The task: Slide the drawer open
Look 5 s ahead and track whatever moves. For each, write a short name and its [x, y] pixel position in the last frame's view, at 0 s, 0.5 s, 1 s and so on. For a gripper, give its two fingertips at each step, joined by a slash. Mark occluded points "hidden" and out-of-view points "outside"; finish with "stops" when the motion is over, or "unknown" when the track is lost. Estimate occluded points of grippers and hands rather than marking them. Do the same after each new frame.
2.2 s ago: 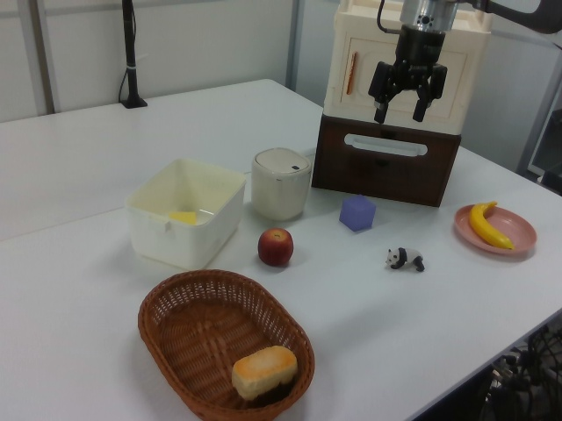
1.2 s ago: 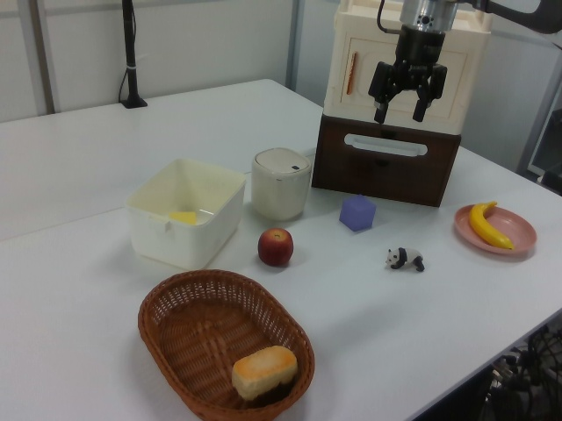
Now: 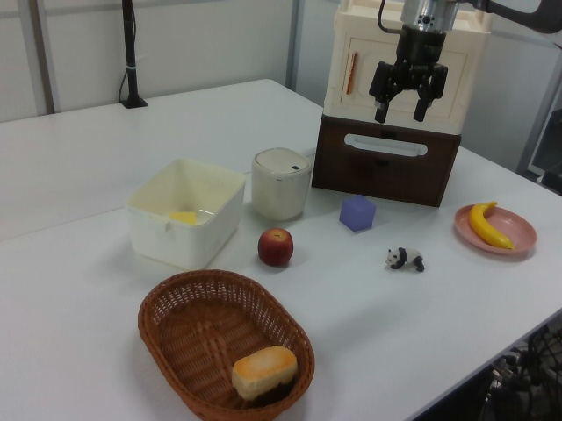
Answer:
gripper: [417, 120]/[381, 121] [417, 120]/[381, 121] [421, 111]/[386, 116] [411, 110]/[381, 122] [398, 116]/[370, 129] [394, 117]/[370, 132] [381, 130]/[367, 150] [371, 138]/[358, 159] [377, 134]/[366, 157] [375, 136]/[363, 159] [375, 139]/[364, 162]

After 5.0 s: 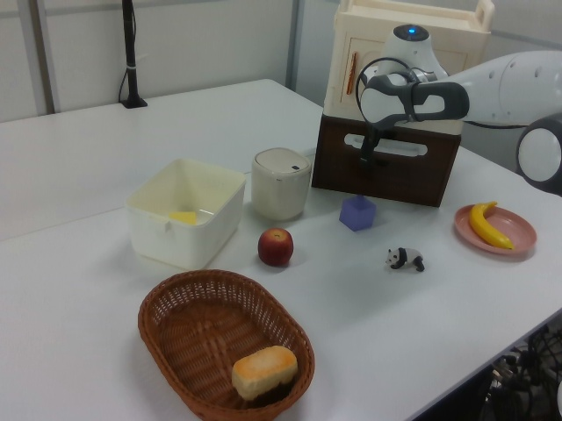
gripper: [375, 139]/[364, 162] [374, 138]/[363, 161] [374, 140]/[364, 163] [375, 143]/[366, 168] [375, 144]/[366, 168] [374, 147]/[367, 167] [375, 146]/[367, 166] [376, 144]/[368, 162] [376, 144]/[369, 161] [374, 149]/[371, 156] [373, 151]/[372, 155]

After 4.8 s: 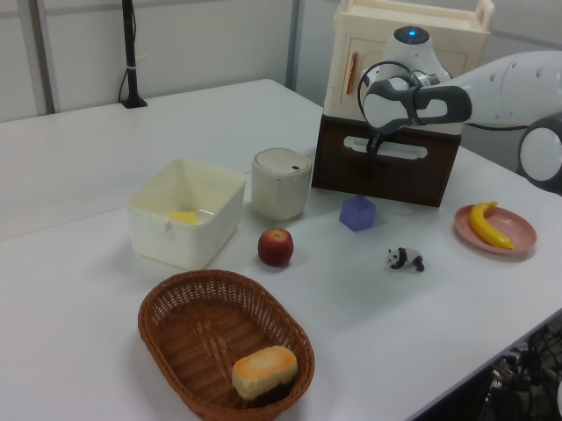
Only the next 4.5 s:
dark brown drawer with white handle: [387, 146] [387, 146] [387, 146] [388, 150] [388, 155] stops
gripper: [374, 150]/[372, 155] [373, 151]/[372, 155] [373, 151]/[371, 155] [372, 157]/[371, 161] [374, 164]/[373, 169] [375, 167]/[373, 171] [386, 170]/[381, 185] [388, 170]/[370, 189] [375, 166]/[341, 178] [399, 138]/[363, 143]

